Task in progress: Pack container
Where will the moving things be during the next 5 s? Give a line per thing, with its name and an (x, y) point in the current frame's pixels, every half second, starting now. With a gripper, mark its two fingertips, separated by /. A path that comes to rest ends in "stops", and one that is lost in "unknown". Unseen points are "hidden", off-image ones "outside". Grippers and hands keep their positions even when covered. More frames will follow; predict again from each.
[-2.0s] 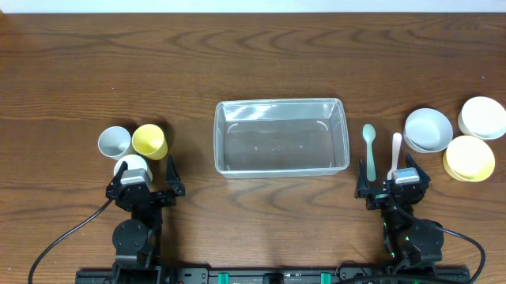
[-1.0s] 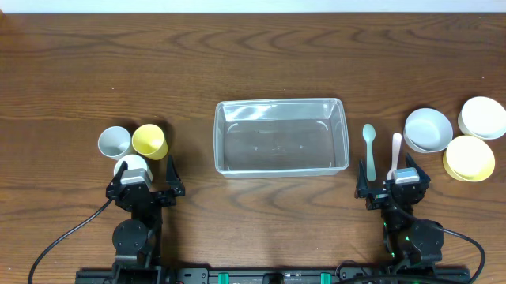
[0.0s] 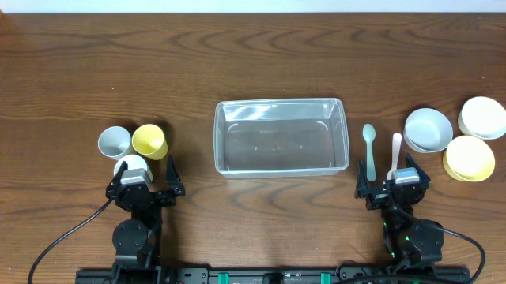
robot's left gripper: (128, 164)/(168, 157) (128, 164)/(168, 157) (132, 169)/(170, 160) (115, 150)/(161, 140) (132, 141)/(175, 133) (141, 133)/(181, 126) (148, 140)/(186, 134) (156, 141)/(165, 139) (160, 139)/(161, 139) (179, 127)/(180, 127) (241, 118)/(242, 118)
robot's right gripper: (360, 161)/(404, 155) (359, 161)/(404, 155) (359, 163)/(402, 160) (354, 164)/(396, 155) (349, 143)/(391, 140) (347, 148)/(387, 147) (350, 150)/(391, 149) (350, 151)/(391, 149) (350, 151)/(391, 150) (352, 151)/(394, 149) (354, 150)/(396, 149)

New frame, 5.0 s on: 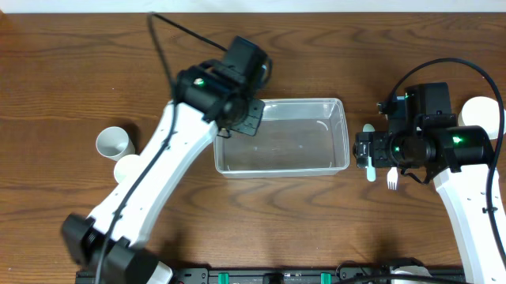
robot's left gripper: (241, 118)/(242, 118) (249, 128)/(249, 128) (238, 124)/(253, 129) (226, 120)/(251, 127) (128, 136)/(160, 125) (129, 169)/(157, 155) (138, 178)/(162, 166) (147, 174)/(154, 171) (150, 173)/(151, 173) (158, 162)/(159, 162) (221, 139)/(222, 139)

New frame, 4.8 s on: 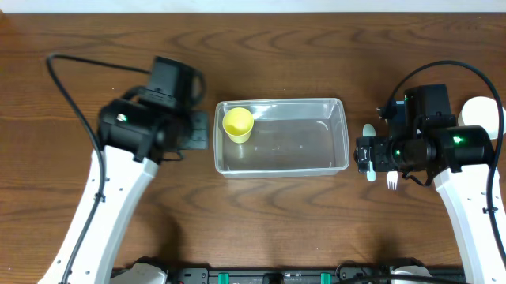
grey cup: hidden (115, 144) (115, 144) (115, 144) (115, 144) hidden hidden (116, 145) (117, 146) (119, 147) (127, 136)
robot's left gripper: (194, 133)/(195, 133) (238, 147)/(238, 147) (242, 152)/(243, 153) (240, 160)/(240, 160) (233, 161)/(246, 164) (212, 112)/(241, 117) (94, 117)/(125, 101) (112, 137)/(139, 123) (128, 145)/(138, 140) (132, 144)/(134, 143) (136, 141)/(136, 141)

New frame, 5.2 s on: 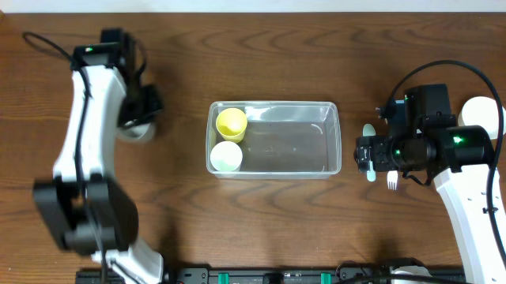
yellow cup: (232, 125) (232, 125) (232, 125) (240, 124) (238, 122) (230, 122) (223, 122) (216, 123) (210, 123) stops
white cup: (226, 156) (226, 156) (226, 156) (223, 156) (223, 156) (221, 156) (216, 156) (211, 156) stops
grey cup: (134, 125) hidden (254, 116) (250, 120) (247, 119) hidden hidden (213, 118) (209, 119) stops
clear plastic container: (274, 140) (274, 140) (274, 140) (270, 139) (270, 139) (268, 138) (263, 137) (258, 136) stops
robot's left gripper: (155, 118)/(156, 118) (257, 106)/(258, 106) (263, 122)/(264, 122) (267, 127)/(268, 127) (254, 128)/(255, 128) (236, 123)/(236, 123) (220, 121)/(221, 121) (225, 123)/(226, 123) (219, 121)/(233, 125) (186, 101)/(205, 102) (127, 107)/(147, 101)
robot's right gripper: (355, 156)/(398, 153) (355, 155)/(398, 153) (355, 155)/(398, 153) (355, 155)/(398, 153) (355, 155)/(398, 153) (355, 155)/(398, 153) (355, 155)/(398, 153) (355, 155)/(398, 153) (355, 155)/(398, 153) (368, 147)/(414, 149) (424, 110)/(469, 124)

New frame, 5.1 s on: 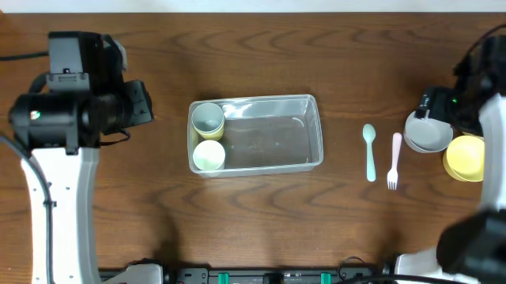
yellow cup: (209, 123) (209, 123) (209, 123) (209, 123) (209, 123) (211, 122) (218, 121) (224, 119) stops
white cup: (209, 155) (209, 155) (209, 155) (209, 155) (209, 155) (211, 155) (218, 153) (225, 152) (229, 151) stops
grey cup: (208, 119) (208, 119) (208, 119) (208, 119) (208, 119) (210, 118) (217, 117) (223, 115) stops
clear plastic container: (255, 136) (255, 136) (255, 136) (255, 136) (255, 136) (258, 135) (265, 133) (271, 132) (275, 131) stops
grey bowl: (428, 130) (428, 130) (427, 130) (421, 123) (403, 97) (381, 85) (354, 96) (328, 106) (309, 118) (302, 132) (300, 137)
robot's left gripper: (131, 111)/(150, 105) (148, 142)/(164, 136) (148, 142)/(165, 136) (149, 142)/(165, 136) (149, 143)/(165, 137) (147, 145)/(164, 139) stops
robot's right gripper: (416, 113)/(459, 125) (393, 118)/(427, 125) (395, 128)/(409, 130) (403, 129)/(403, 129) (400, 117)/(400, 117) (316, 96)/(316, 96) (282, 123)/(282, 123) (290, 127)/(290, 127) (297, 126)/(301, 123) (297, 136)/(305, 129) (300, 126)/(313, 119)

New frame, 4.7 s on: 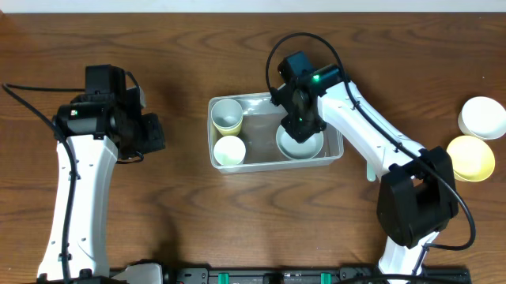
yellow bowl: (469, 159) (469, 159) (469, 159) (469, 159) (469, 159) (464, 169) (434, 119) (328, 105) (302, 123) (300, 138) (299, 138)
robot's right gripper: (296, 135)/(305, 128) (327, 97)/(352, 91) (462, 110)/(495, 133) (442, 143)/(470, 163) (442, 156)/(451, 162) (446, 159)/(446, 159) (415, 110)/(415, 110) (299, 116)/(299, 116) (292, 137)/(292, 137) (289, 142)/(296, 134) (352, 85)/(378, 83)

